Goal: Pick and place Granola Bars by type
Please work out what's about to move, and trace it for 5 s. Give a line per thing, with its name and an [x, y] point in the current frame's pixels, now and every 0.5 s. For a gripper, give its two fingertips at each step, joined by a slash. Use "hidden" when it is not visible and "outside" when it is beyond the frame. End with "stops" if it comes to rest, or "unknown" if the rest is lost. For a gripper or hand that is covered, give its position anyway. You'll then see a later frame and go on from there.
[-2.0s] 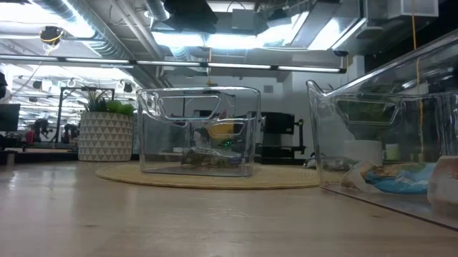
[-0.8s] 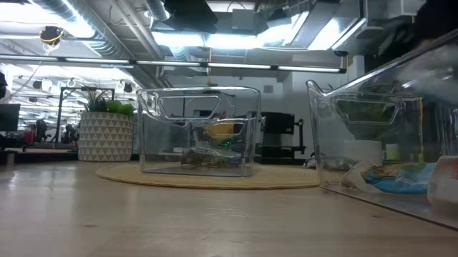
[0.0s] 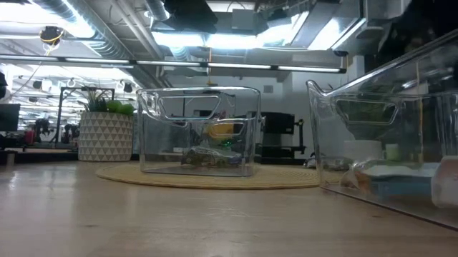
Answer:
robot's left gripper: [216, 32]/[216, 24] [216, 32]/[216, 24] [215, 32]/[216, 23] [215, 32]/[217, 23] [215, 33]/[217, 23] [209, 39]/[210, 29] stops
robot's right gripper: outside/[454, 78] outside outside [291, 0]/[295, 3] [299, 74]/[303, 76] [308, 111]/[314, 112] [330, 135]/[335, 136] [328, 147]/[333, 147] [336, 133]/[341, 134] [348, 147]/[355, 146] [338, 142]/[353, 141]

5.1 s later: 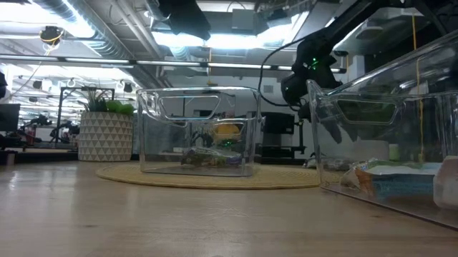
robot's left gripper: [209, 38]/[209, 31] [209, 37]/[208, 29] [205, 47]/[202, 38] [206, 47]/[203, 39] [211, 44]/[208, 36] [211, 44]/[208, 35] [211, 39]/[207, 29] [210, 43]/[209, 34] [224, 36]/[226, 29] [268, 47]/[272, 40] [301, 64]/[306, 58]
robot's right gripper: [339, 142]/[354, 140] [330, 144]/[347, 142] [329, 145]/[348, 141] [328, 146]/[347, 142] [307, 121]/[321, 122] [245, 86]/[256, 92] [230, 87]/[240, 94] [262, 56]/[269, 59] outside outside outside

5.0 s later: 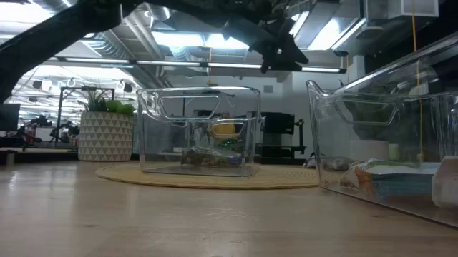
dark wrapped granola bar: [329, 163] [329, 163] [329, 163] [329, 163] [329, 163] [329, 163] [329, 163] [329, 163] [326, 159] [317, 147] [313, 120]
robot's left gripper: [301, 64]/[306, 58] [302, 94]/[306, 87] [317, 94]/[317, 88] [325, 87]/[325, 82] [316, 33]/[313, 22] outside outside outside outside outside outside
robot's right gripper: outside outside outside outside [360, 4]/[360, 13] [332, 90]/[336, 93] [327, 149]/[341, 145] [331, 171]/[345, 164] [324, 165]/[331, 164] [316, 153]/[317, 153] [319, 125]/[320, 125]

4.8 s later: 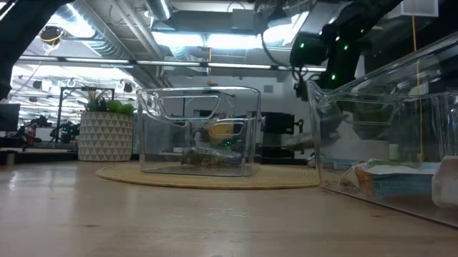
dark wrapped granola bar: [311, 141] [315, 88] [311, 41] [283, 15] [252, 9] [212, 30] [205, 68] [213, 118] [217, 147] [206, 161] [206, 161]
robot's right gripper: [319, 143]/[321, 143] [322, 92]/[323, 93] [319, 46]/[319, 48] [287, 16]/[287, 18] [248, 5]/[248, 8] [221, 33]/[221, 36] [214, 64]/[215, 67] [229, 113]/[230, 115] [232, 136]/[234, 138] [232, 133]/[235, 136] [237, 94]/[242, 99]

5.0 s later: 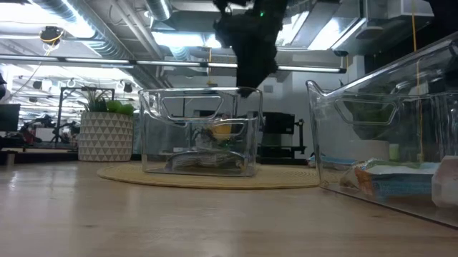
light blue granola bar: [333, 163] [333, 163] [333, 163] [333, 163] [333, 163] [333, 163] [333, 163] [333, 163] [326, 162] [317, 158] [308, 137]
robot's right gripper: [237, 94]/[242, 99] [268, 97]/[271, 97] [289, 82]/[292, 82] [329, 114]/[335, 114] [325, 135]/[340, 133] [328, 160]/[343, 153] [331, 170]/[344, 162] [325, 171]/[339, 168] [323, 171]/[331, 170] [320, 166]/[323, 166] [315, 146]/[317, 146]

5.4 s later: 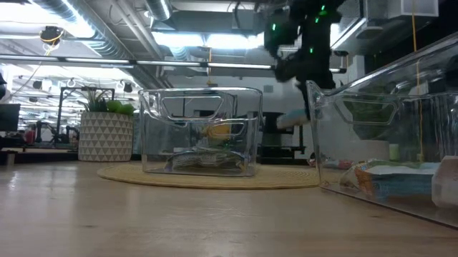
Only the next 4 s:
light blue granola bar: [300, 118] [314, 44] [354, 4] [393, 4] hidden hidden hidden hidden hidden
robot's right gripper: [312, 122]/[313, 122] [321, 53]/[322, 54] outside outside outside outside outside outside outside

